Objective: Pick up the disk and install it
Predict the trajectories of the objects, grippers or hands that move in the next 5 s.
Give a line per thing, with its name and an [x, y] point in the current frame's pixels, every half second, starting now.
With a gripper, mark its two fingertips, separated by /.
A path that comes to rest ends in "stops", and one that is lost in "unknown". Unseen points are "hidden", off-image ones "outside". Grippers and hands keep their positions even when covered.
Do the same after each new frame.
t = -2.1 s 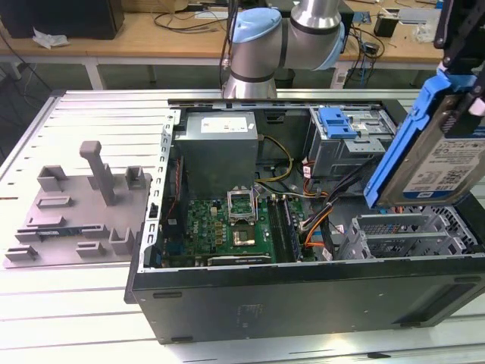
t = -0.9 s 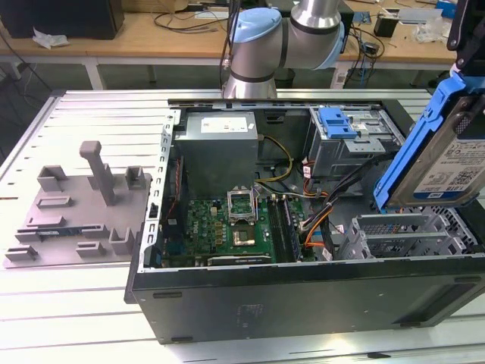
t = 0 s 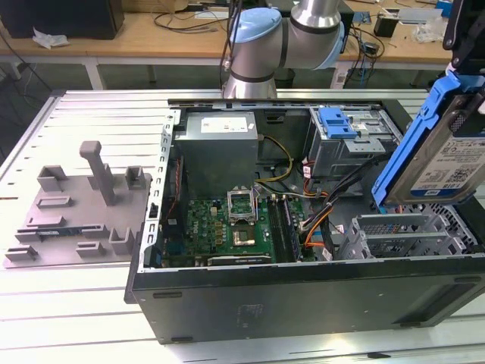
hard disk in blue caddy: [460, 143] [457, 141] [455, 144] [452, 148] [451, 150] [450, 152] [449, 154] [448, 155] [447, 157] [445, 159] [444, 162]
gripper: [442, 108]/[458, 127] [440, 108]/[455, 127] [438, 109]/[454, 128] [435, 116]/[450, 135] [433, 119]/[448, 138] [432, 121]/[447, 140] [431, 123]/[445, 142] [431, 125]/[445, 144] [430, 127]/[444, 146] [429, 130]/[443, 149] [428, 131]/[442, 151]

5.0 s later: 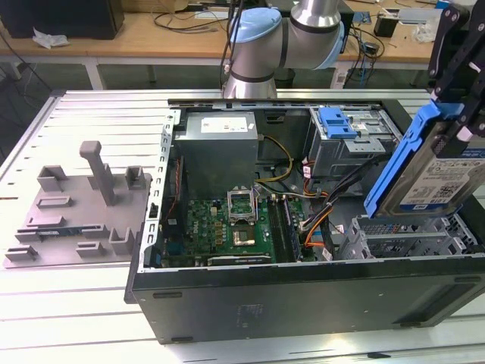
hard disk in blue caddy: [444, 162] [443, 162] [443, 163] [442, 164] [442, 165] [441, 167] [439, 169] [438, 170] [437, 172] [436, 174] [435, 176]
gripper: [428, 131]/[442, 151] [428, 132]/[441, 152] [427, 134]/[441, 153] [426, 135]/[440, 154] [425, 136]/[439, 156] [424, 138]/[438, 157] [424, 140]/[437, 160] [422, 143]/[436, 162] [422, 144]/[435, 163] stops

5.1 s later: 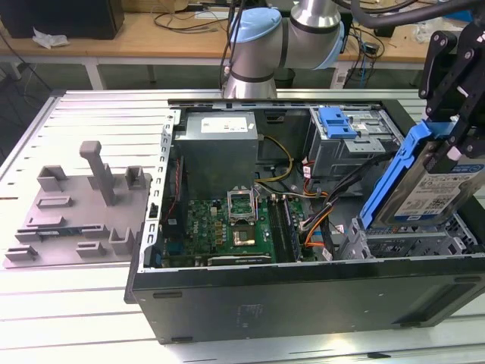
hard disk in blue caddy: [435, 176] [434, 177] [433, 179] [432, 181] [431, 184] [429, 187] [427, 190] [424, 193] [422, 197] [420, 200] [418, 203]
gripper: [421, 147]/[434, 167] [420, 149]/[433, 168] [419, 151]/[432, 171] [418, 154]/[430, 173] [416, 157]/[428, 176] [414, 160]/[426, 179] [412, 163]/[424, 183] [410, 167]/[422, 186] [408, 171]/[419, 190] [406, 175]/[417, 194] [404, 177]/[415, 197]

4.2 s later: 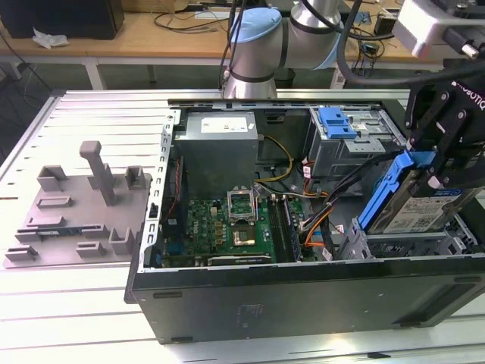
hard disk in blue caddy: [421, 199] [419, 202] [415, 207] [407, 218] [400, 228] [392, 239] [386, 247] stops
gripper: [407, 173]/[418, 192] [405, 176]/[416, 195] [404, 178]/[414, 198] [403, 180]/[414, 199] [402, 177]/[415, 201] [402, 177]/[415, 201] [402, 177]/[415, 201] [402, 177]/[415, 201] [402, 178]/[415, 201] [400, 176]/[414, 199] [396, 169]/[409, 191]

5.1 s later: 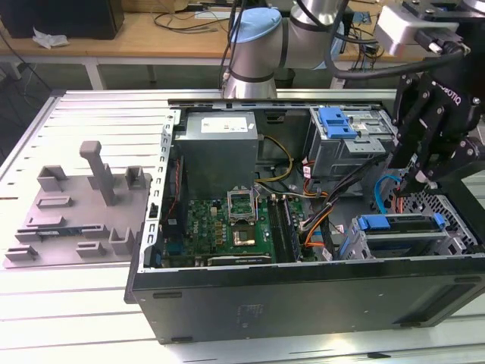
gripper: [395, 167]/[408, 189] [397, 167]/[408, 188] [396, 159]/[406, 180] [399, 155]/[409, 173] [403, 154]/[413, 171] [410, 154]/[421, 170] [425, 157]/[438, 173] [431, 157]/[444, 172] [430, 156]/[443, 170] [426, 157]/[438, 171] [424, 159]/[436, 173]

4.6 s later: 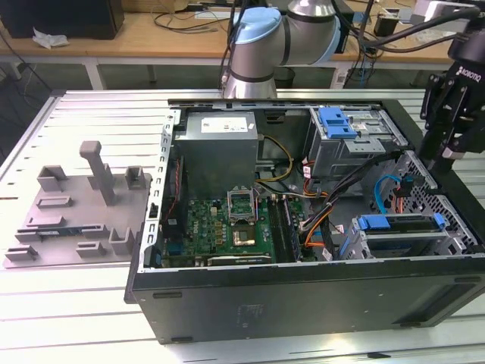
gripper: [425, 157]/[437, 171] [424, 160]/[435, 173] [421, 159]/[432, 170] [419, 156]/[430, 166] [418, 159]/[429, 168] [417, 164]/[426, 170] [416, 168]/[423, 175] [415, 172]/[422, 178] [414, 172]/[420, 179] stops

